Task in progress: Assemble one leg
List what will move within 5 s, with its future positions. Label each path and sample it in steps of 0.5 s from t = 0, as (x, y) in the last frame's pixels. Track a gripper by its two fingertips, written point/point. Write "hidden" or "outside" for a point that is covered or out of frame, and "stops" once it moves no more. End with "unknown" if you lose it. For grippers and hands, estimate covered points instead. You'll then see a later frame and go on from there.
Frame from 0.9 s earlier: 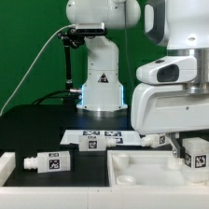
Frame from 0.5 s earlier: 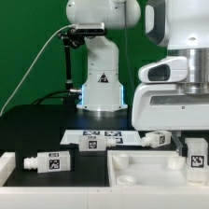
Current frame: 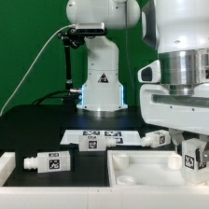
gripper: (186, 155)/(201, 159) (184, 154)/(200, 160) (177, 156)/outside (176, 160)/outside (185, 159)/(205, 158) (189, 157)/(206, 160) (193, 157)/(202, 162) (189, 155)/outside (183, 154)/outside (177, 159)/outside (186, 158)/(205, 158)

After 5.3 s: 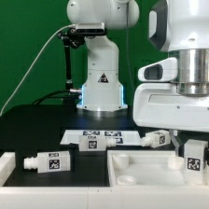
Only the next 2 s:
gripper: (186, 157)/(204, 159) (186, 155)/(198, 159) (186, 154)/(193, 159) (190, 153)/(189, 159) (192, 147)/(191, 157)

